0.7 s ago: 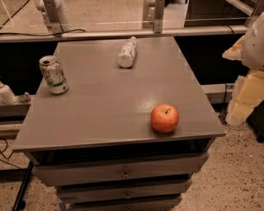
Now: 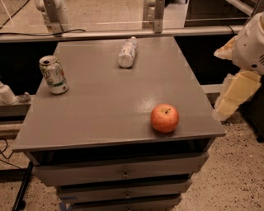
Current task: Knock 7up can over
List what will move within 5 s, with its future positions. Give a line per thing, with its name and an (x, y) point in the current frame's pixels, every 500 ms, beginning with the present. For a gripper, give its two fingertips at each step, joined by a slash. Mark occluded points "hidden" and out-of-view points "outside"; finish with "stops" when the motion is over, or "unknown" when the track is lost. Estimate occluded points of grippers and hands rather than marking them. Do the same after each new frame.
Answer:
7up can: (54, 75) (54, 75) (54, 75) (54, 75) (54, 75) (54, 75) (54, 75) (54, 75) (54, 74) (58, 71) (69, 67)
robot gripper: (217, 117)/(215, 54) (176, 103)/(184, 49) (151, 96)/(164, 46) (135, 92)/(148, 45) (118, 89)/(133, 43) (97, 89)/(113, 47) (76, 89)/(94, 51) (58, 90)/(77, 54) (50, 84)/(66, 58) (50, 77)/(62, 61) (62, 74)/(72, 57)

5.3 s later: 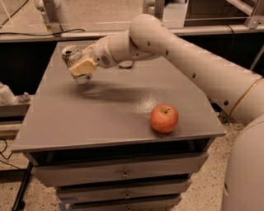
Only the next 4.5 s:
7up can: (77, 65) (90, 57) (103, 65) (115, 77) (122, 82) (120, 82) (119, 83) (118, 85) (117, 84) (115, 80)
robot gripper: (71, 72)/(78, 55) (86, 66)/(90, 48) (102, 74)/(101, 57) (115, 86)/(112, 69) (123, 91)/(118, 74) (121, 91)/(117, 73) (122, 93)/(115, 71) (123, 97)/(113, 67) (125, 98)/(113, 62) (134, 87)/(129, 46)

